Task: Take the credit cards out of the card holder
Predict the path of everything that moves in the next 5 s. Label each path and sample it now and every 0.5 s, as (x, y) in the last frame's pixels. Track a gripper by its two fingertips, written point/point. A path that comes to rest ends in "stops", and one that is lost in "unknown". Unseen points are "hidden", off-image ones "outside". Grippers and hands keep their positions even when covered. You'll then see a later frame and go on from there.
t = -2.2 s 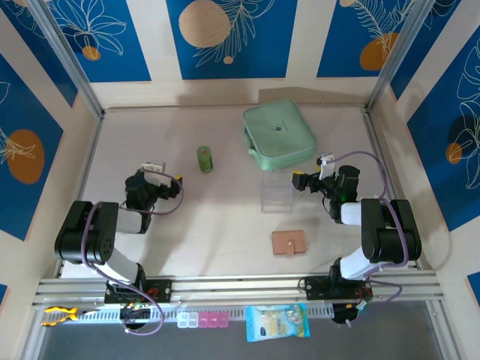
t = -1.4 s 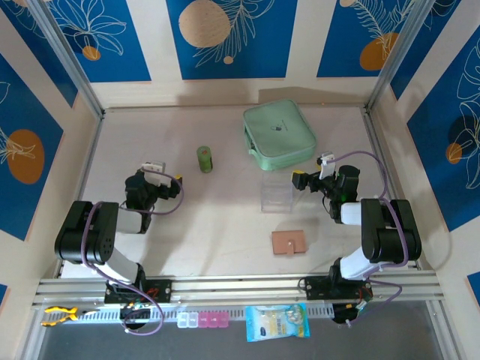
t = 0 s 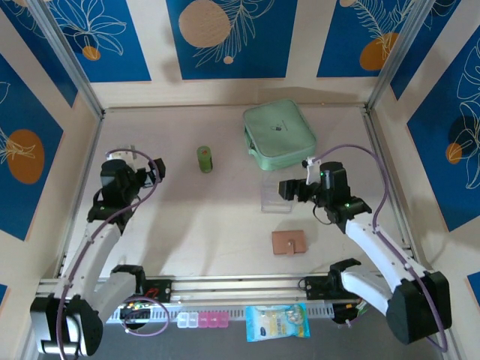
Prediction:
brown leather card holder: (289, 242) (289, 242) (289, 242) (289, 242) (288, 242) (288, 242) (285, 244) (258, 237) (240, 230) (233, 233) (226, 238)
robot's left gripper: (130, 167)/(157, 161) (140, 182)/(165, 177) (140, 185)/(165, 180) (139, 187)/(165, 181) (139, 187)/(165, 181) (140, 187)/(165, 181) (140, 187)/(166, 182) (141, 188)/(166, 183) (142, 189)/(168, 184) (157, 198)/(178, 188) (174, 220)/(192, 208)
robot's right gripper: (282, 184)/(301, 181) (283, 202)/(298, 215) (290, 213)/(307, 231) (293, 227)/(306, 254) (294, 224)/(299, 251) (293, 226)/(298, 251) (290, 231)/(297, 251) (259, 224)/(272, 241) (232, 219)/(251, 225) (219, 228)/(238, 229) (216, 232)/(239, 232)

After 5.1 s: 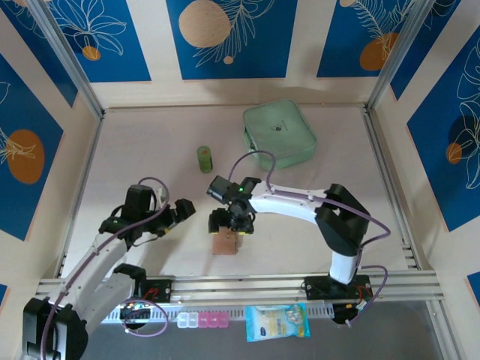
robot's left gripper: (177, 223)/(194, 211) (202, 229)/(212, 223) (218, 240)/(221, 238) (218, 236)/(221, 235) (213, 237)/(214, 237) (212, 238)/(212, 238) (217, 239)/(217, 239) stops
robot's right gripper: (217, 231)/(240, 232) (230, 234)/(250, 235) (234, 236)/(247, 237) (230, 234)/(241, 235) (226, 235)/(237, 234) (227, 237)/(236, 235) (229, 236)/(233, 236) (232, 236)/(237, 235) (241, 236)/(247, 236) (241, 237)/(246, 236) (240, 238)/(244, 238)

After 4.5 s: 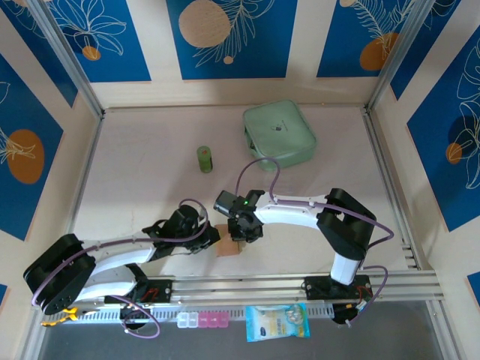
brown leather card holder: (228, 239) (227, 240) (227, 239) (227, 237) (227, 236) (233, 236) (241, 236) (239, 236) (237, 237) stops
robot's left gripper: (220, 237)/(220, 237) (220, 237)/(220, 237) (218, 234)/(218, 234) (215, 235)/(215, 235) (216, 232)/(216, 232) (216, 235)/(216, 235) (218, 238)/(218, 238) (217, 239)/(217, 239) (213, 244)/(213, 244) stops
robot's right gripper: (241, 237)/(246, 236) (240, 238)/(244, 238) (245, 238)/(247, 237) (247, 230)/(249, 230) (238, 224)/(240, 224) (253, 226)/(254, 226) (269, 232)/(270, 232) (264, 236)/(268, 235) (262, 236)/(270, 234) (259, 235)/(272, 231) (247, 228)/(259, 224)

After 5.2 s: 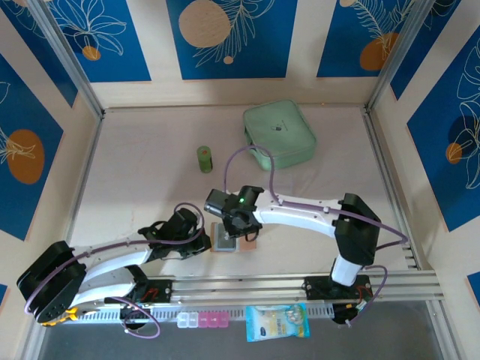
robot's left gripper: (210, 245)/(210, 245) (209, 245)/(210, 245) (210, 245)/(210, 245) (210, 246)/(210, 246) (209, 245)/(209, 245) (207, 241)/(207, 241) (215, 235)/(215, 235) (212, 236)/(216, 235) (211, 241)/(214, 239) (211, 242)/(215, 241) (212, 238)/(216, 237)
robot's right gripper: (237, 230)/(248, 226) (237, 236)/(248, 233) (253, 233)/(270, 230) (253, 237)/(271, 234) (249, 239)/(269, 235) (247, 241)/(267, 235) (244, 241)/(264, 234) (240, 233)/(260, 229) (237, 229)/(256, 229) (234, 225)/(250, 226) (223, 231)/(234, 232)

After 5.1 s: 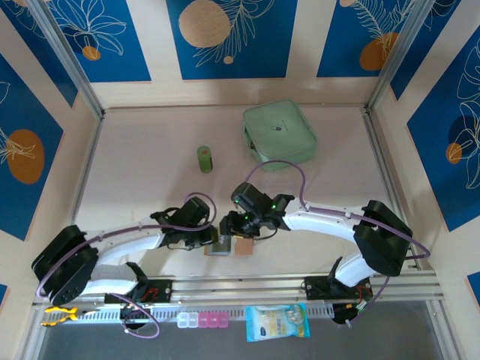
black credit card: (221, 239) (223, 239) (224, 240) (224, 240) (225, 240) (227, 240) (230, 240) stops
robot's right gripper: (223, 232)/(233, 233) (228, 236)/(236, 237) (228, 236)/(234, 237) (229, 238)/(235, 238) (227, 238)/(231, 238) (230, 238)/(234, 239) (231, 234)/(237, 234) (240, 235)/(246, 236) (237, 236)/(243, 238) (235, 238)/(239, 239) (236, 238)/(238, 239)

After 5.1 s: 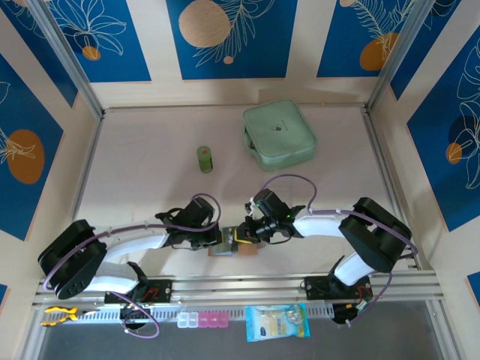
black credit card: (231, 239) (242, 233) (254, 214) (268, 200) (275, 195) (273, 195) (263, 197) (253, 200) (250, 201) stops
clear acrylic card stand: (277, 193) (277, 193) (277, 193) (277, 193) (277, 193) (273, 193) (264, 194) (254, 194) (250, 194) stops
robot's left gripper: (220, 241)/(220, 241) (219, 241)/(219, 241) (219, 236)/(221, 235) (219, 236)/(221, 235) (219, 238)/(221, 237) (221, 240)/(223, 239) (221, 239)/(222, 239) (213, 233)/(214, 232) (209, 233)/(210, 233) stops
robot's right gripper: (237, 237)/(238, 238) (247, 233)/(248, 233) (260, 211)/(260, 210) (275, 195)/(276, 195) (280, 191)/(281, 190) (280, 194)/(280, 193) (271, 199)/(271, 198) (255, 196)/(255, 195) (245, 196)/(245, 196) (250, 199)/(250, 198) (251, 196)/(251, 194)

